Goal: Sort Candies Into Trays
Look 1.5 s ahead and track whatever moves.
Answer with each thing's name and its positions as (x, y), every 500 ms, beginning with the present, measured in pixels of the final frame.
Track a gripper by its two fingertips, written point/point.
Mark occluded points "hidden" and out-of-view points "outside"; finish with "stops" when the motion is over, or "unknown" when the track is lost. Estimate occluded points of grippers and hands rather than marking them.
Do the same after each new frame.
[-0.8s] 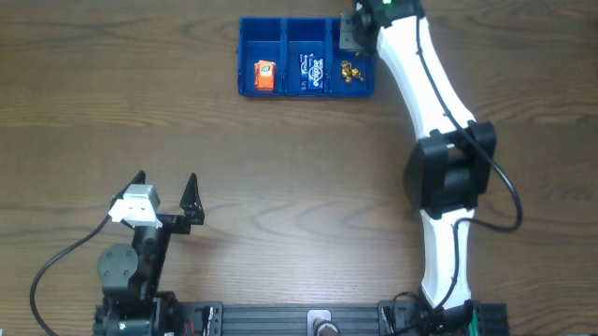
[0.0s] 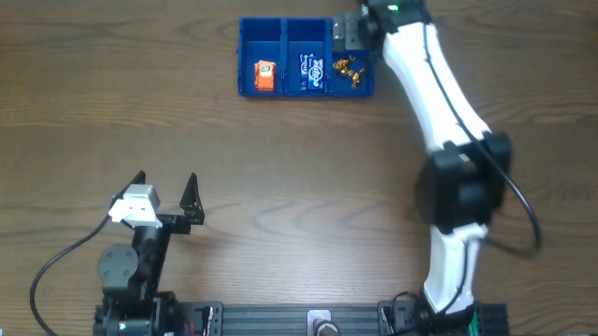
robot's right gripper: (344, 32)/(389, 31) (410, 105)/(464, 108) (415, 158)/(467, 157) (412, 169)/(463, 169)

